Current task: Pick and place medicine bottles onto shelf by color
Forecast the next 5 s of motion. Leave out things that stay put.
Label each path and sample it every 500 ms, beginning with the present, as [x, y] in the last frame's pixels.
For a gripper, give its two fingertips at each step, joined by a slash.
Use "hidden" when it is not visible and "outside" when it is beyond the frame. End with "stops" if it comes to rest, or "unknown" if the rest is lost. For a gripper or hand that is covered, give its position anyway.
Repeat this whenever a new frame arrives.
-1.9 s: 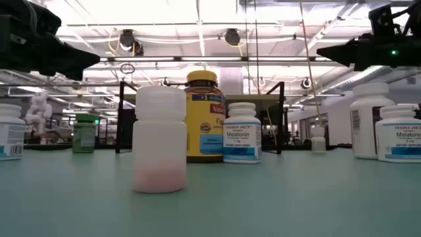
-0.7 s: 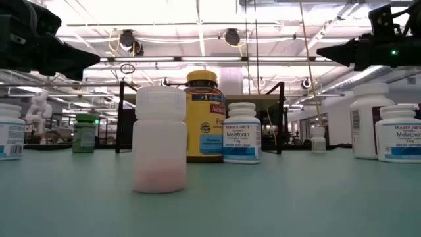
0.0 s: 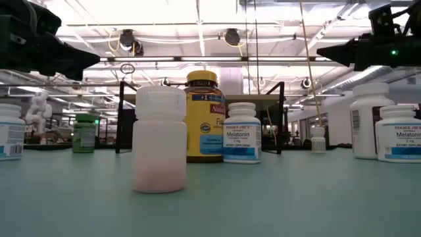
robot's left gripper: [100, 61]/[99, 61] [100, 61]/[99, 61] [100, 61]/[99, 61] [101, 55]/[100, 54] [110, 60]/[109, 59] [101, 60]/[103, 57] [88, 82]/[98, 83] [85, 103]/[99, 105] [81, 110]/[94, 114] [79, 116]/[92, 121] [80, 119]/[91, 122]
robot's right gripper: [318, 53]/[318, 53] [318, 53]/[318, 53] [319, 54]/[319, 54] [320, 50]/[320, 50] [330, 24]/[330, 24] [317, 27]/[317, 27] [319, 22]/[318, 23] [313, 32]/[308, 41] [312, 35]/[305, 48] stops

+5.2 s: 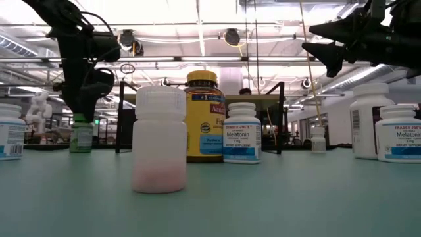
small green bottle: [82, 133] [94, 109] [135, 63] [155, 76] [155, 85] stops
robot's left gripper: [80, 120]/[89, 122] [88, 93]/[97, 95] [135, 47]/[144, 46] [152, 71]/[160, 71] [152, 76]/[160, 76] [151, 76]/[161, 76] [144, 47]/[152, 46] [77, 55]/[80, 48] [23, 95]/[12, 95] [13, 110]/outside [3, 117]/outside
robot's right gripper: [311, 36]/[304, 49] [311, 35]/[304, 49] [308, 47]/[303, 60] [307, 49]/[303, 62] [307, 50]/[303, 63] [307, 50]/[303, 63] [307, 50]/[303, 63] [308, 55]/[303, 68] [311, 38]/[304, 50] stops

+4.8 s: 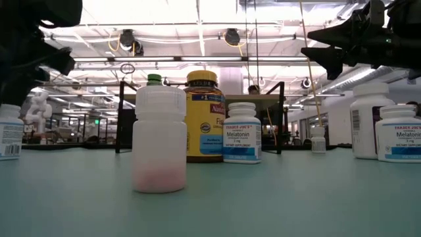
white bottle with blue label: [5, 132] [20, 118] [99, 62] [143, 72] [148, 84] [149, 87] stops
robot's left gripper: [7, 117]/outside [19, 103]/[9, 101] [91, 46]/[91, 40] [145, 63]/[147, 61] [142, 78]/[144, 76] [141, 78]/[146, 76] [134, 37]/[139, 31] [83, 53]/[70, 30] outside outside outside
robot's right gripper: [310, 42]/[304, 54] [311, 39]/[304, 51] [311, 38]/[304, 50] [310, 42]/[304, 54] [309, 44]/[303, 57] [307, 46]/[303, 58] [308, 47]/[303, 59] [311, 46]/[304, 57] [310, 51]/[303, 59] stops

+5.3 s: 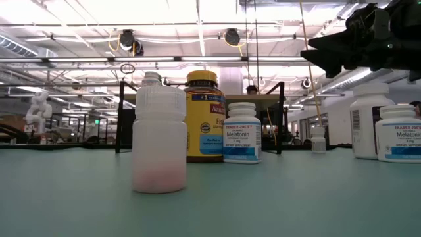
orange pill bottle: hidden hidden hidden hidden [118, 62] [139, 72] [141, 83] stops
robot's left gripper: outside outside outside [29, 76]/[18, 59] [123, 56]/[130, 48] [136, 78]/[146, 75] [137, 84]/[148, 81] [136, 80]/[148, 77] [144, 38]/[153, 30] [197, 35]/[205, 16] [199, 81]/[208, 71]
robot's right gripper: [312, 50]/[304, 58] [312, 45]/[304, 53] [312, 45]/[304, 54] [314, 51]/[305, 62] [315, 55]/[306, 65] [313, 57]/[305, 67] [314, 61]/[305, 71] [316, 60]/[306, 70] [325, 52]/[311, 61] [309, 48]/[298, 59] [307, 48]/[296, 59]

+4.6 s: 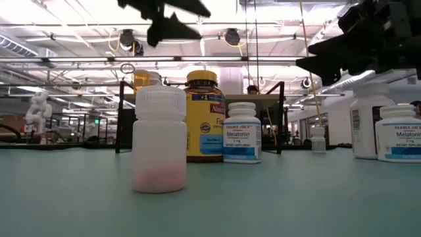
white bottle with blue label: [242, 133] [242, 133] [242, 133] [248, 133] [252, 133] stops
robot's left gripper: [203, 42]/[211, 23] [199, 81]/[208, 71] [206, 99]/[213, 90] [209, 87]/[216, 76] [204, 52]/[207, 41] [209, 80]/[219, 63] [210, 81]/[217, 70] [209, 80]/[217, 67] [209, 79]/[217, 68] [213, 88]/[221, 78] [206, 82]/[211, 74]

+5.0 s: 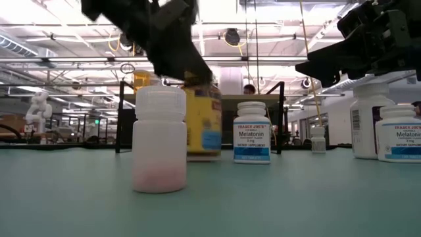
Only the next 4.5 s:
large yellow fish oil bottle: [199, 111] [195, 41] [184, 69] [182, 80] stops
robot's left gripper: [206, 82]/[211, 74] [201, 23]/[206, 19] [185, 55]/[190, 51] [186, 71]/[191, 68] [181, 69]/[186, 66] [184, 24]/[188, 16] [246, 20]/[247, 6] [262, 90]/[260, 86] [257, 112]/[256, 111] [253, 115]/[252, 114]
robot's right gripper: [308, 58]/[297, 66] [308, 58]/[297, 67] [308, 62]/[297, 70] [308, 68]/[297, 75] stops

